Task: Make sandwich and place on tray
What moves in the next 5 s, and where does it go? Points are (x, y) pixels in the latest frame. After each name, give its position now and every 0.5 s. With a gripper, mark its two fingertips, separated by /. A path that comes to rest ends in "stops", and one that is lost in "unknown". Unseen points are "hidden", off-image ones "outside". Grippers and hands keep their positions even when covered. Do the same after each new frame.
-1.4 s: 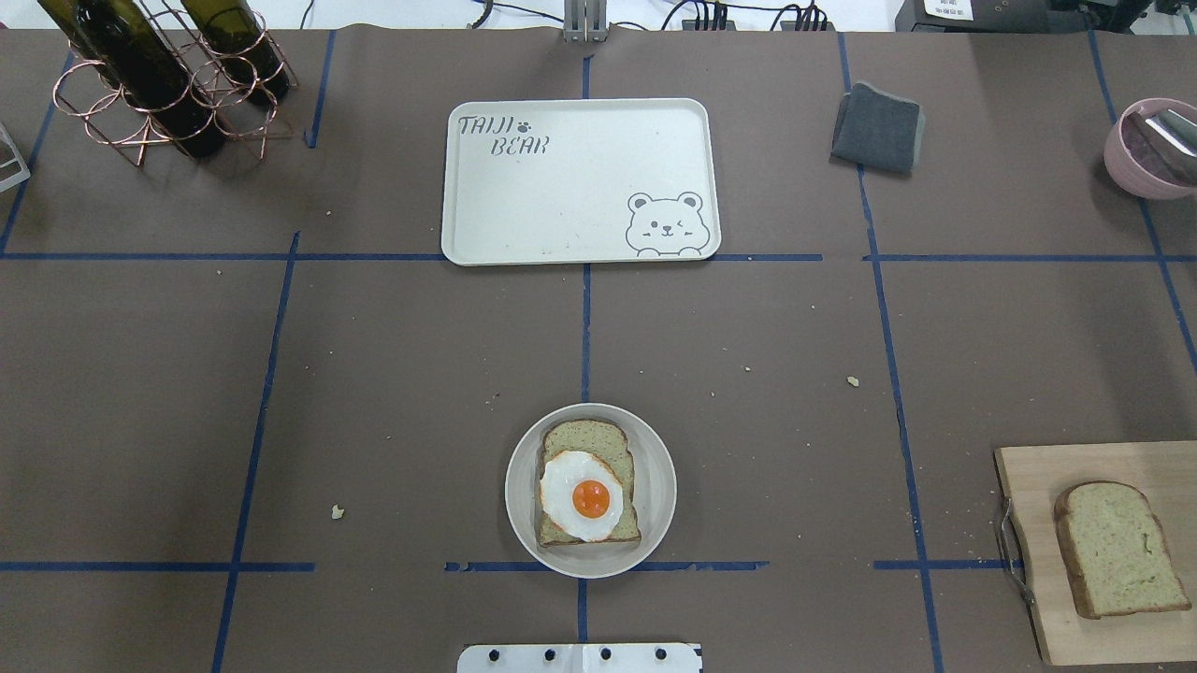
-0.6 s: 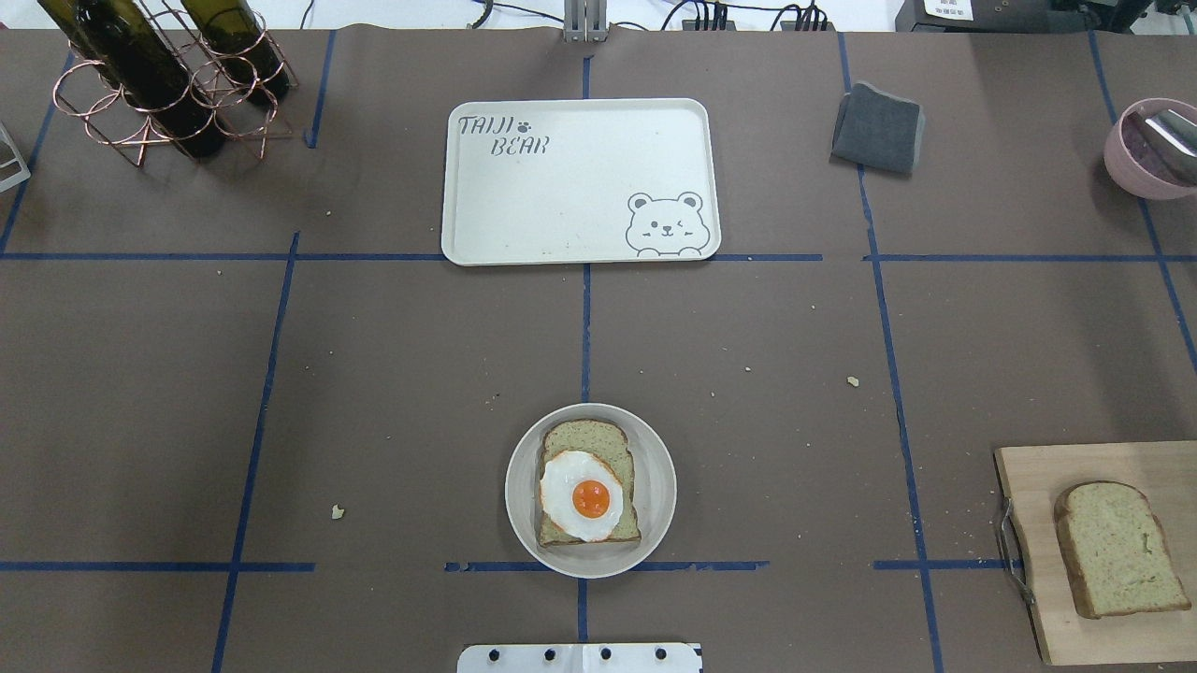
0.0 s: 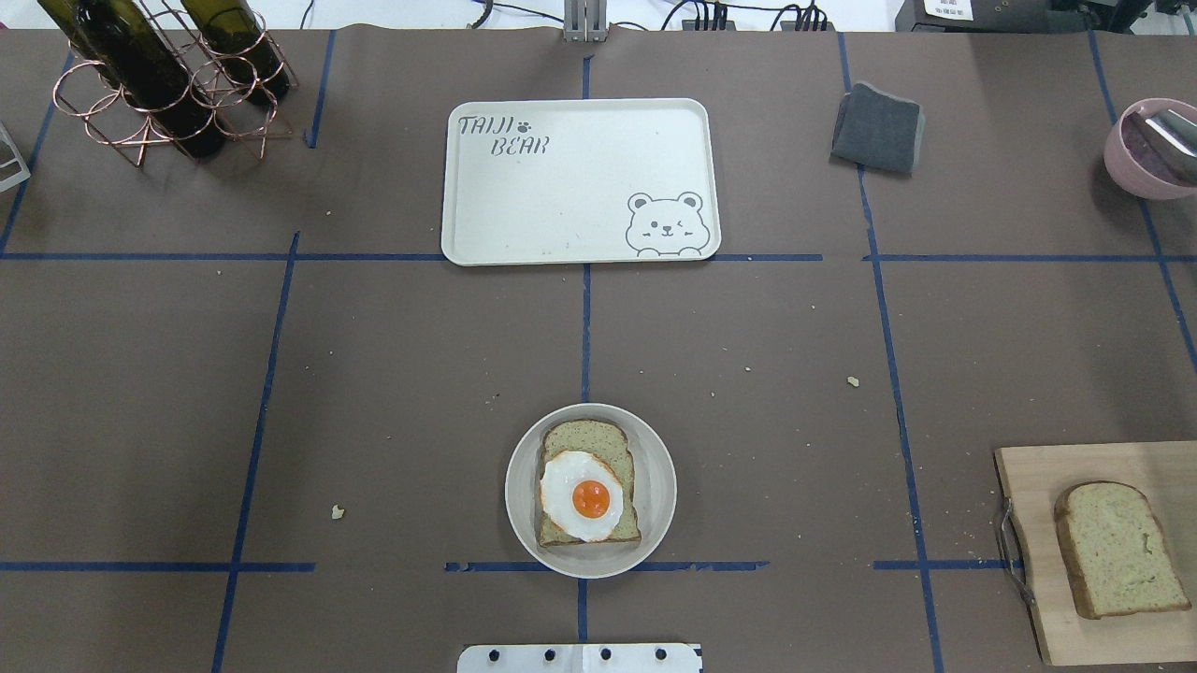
plain bread slice: (1120, 550) (1120, 550) (1120, 550) (1120, 550) (1120, 550) (1120, 550) (1120, 550) (1116, 550) (1097, 560) (1007, 531) (830, 449)
robot's right gripper: outside (1181, 393)/outside (1178, 475)/outside (1130, 506)/(1180, 504) (1135, 528)/(1181, 525) (1146, 539)/(1181, 536) (1136, 539)/(1166, 536) (1144, 540)/(1149, 539) (1133, 545)/(1137, 544) (1072, 526)/(1074, 525) (903, 438)/(905, 438)

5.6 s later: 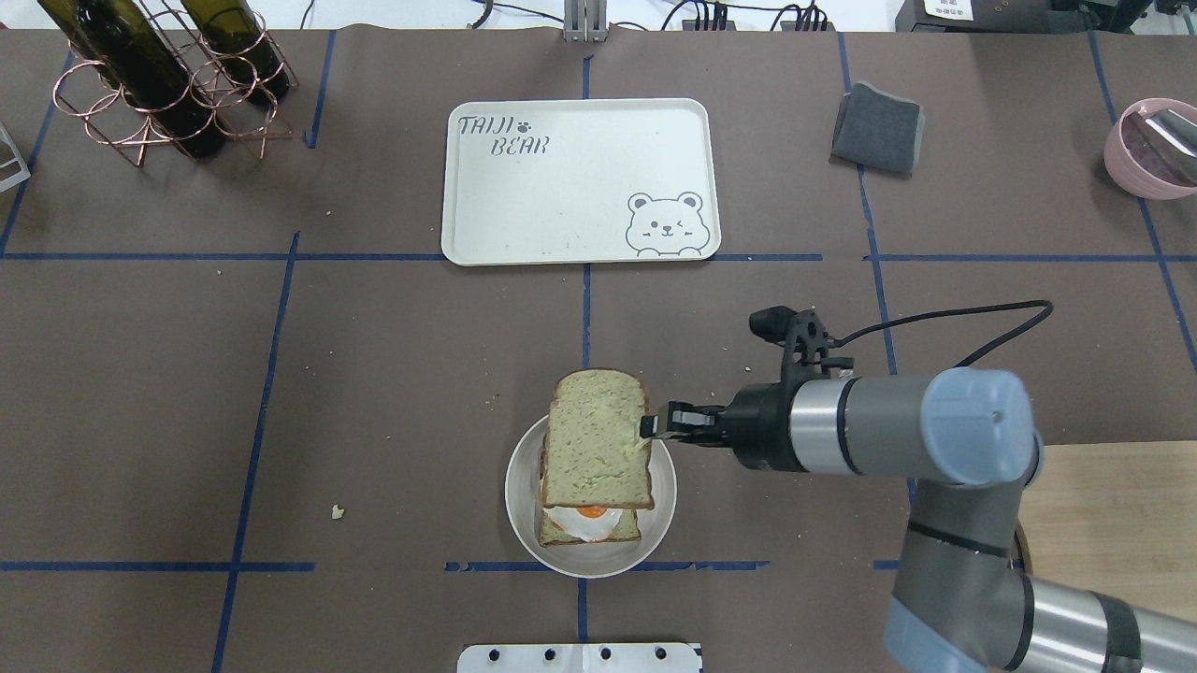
plain bread slice: (598, 439) (572, 477) (579, 481) (587, 480) stops
robot's left gripper: outside outside outside outside outside outside outside (205, 285)/(269, 301) (388, 429)/(439, 417) (474, 464)/(502, 454) (501, 488)/(529, 478)
robot's right gripper: (649, 426)/(652, 427) (610, 475)/(613, 475) (625, 469)/(629, 470) (629, 454)/(657, 459) (703, 368)/(769, 377) (913, 280)/(984, 271) outside outside outside stops

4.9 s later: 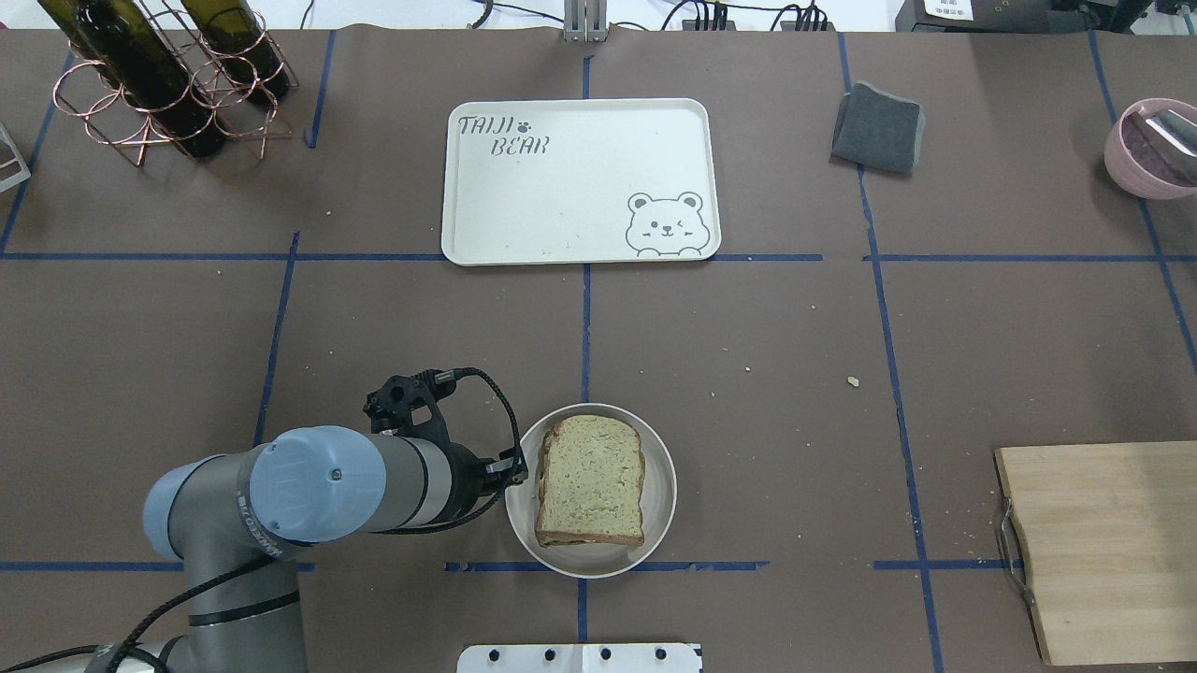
plain bread slice: (591, 479) (591, 475) (594, 458) (603, 458) (597, 389) (582, 235) (591, 158) (590, 137) stops
round white plate: (591, 490) (591, 487) (591, 471) (598, 471) (593, 408) (573, 254) (580, 174) (582, 156) stops
bread slice topped with egg: (587, 484) (587, 481) (587, 468) (594, 469) (589, 406) (571, 254) (578, 176) (583, 158) stops
fried egg: hidden hidden hidden hidden (585, 413) (569, 258) (578, 178) (582, 158) stops
robot's left gripper: (495, 485)/(524, 475) (508, 498)/(532, 490) (514, 494)/(518, 492) (521, 494)/(524, 493) (515, 434)/(518, 433) (495, 277)/(497, 276) (512, 176)/(514, 175) (520, 163)/(523, 162) (479, 155)/(524, 147) (346, 139)/(418, 143) (78, 126)/(155, 162)

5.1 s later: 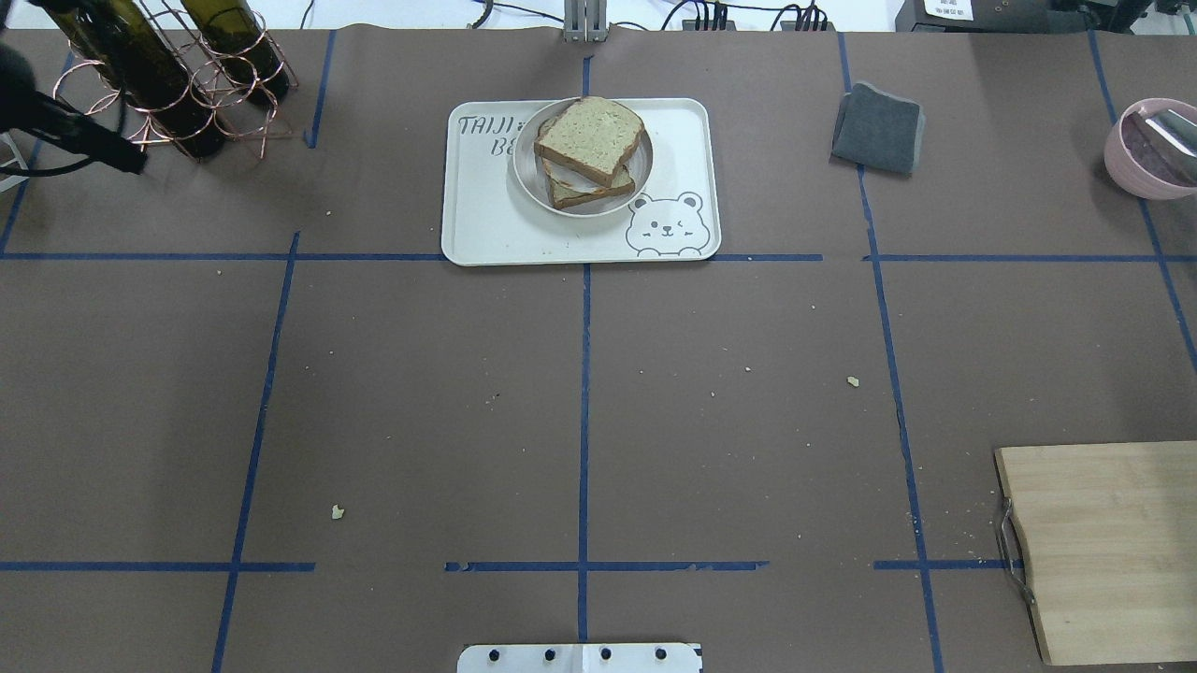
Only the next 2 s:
robot's left gripper: outside/(53, 162) outside outside outside outside

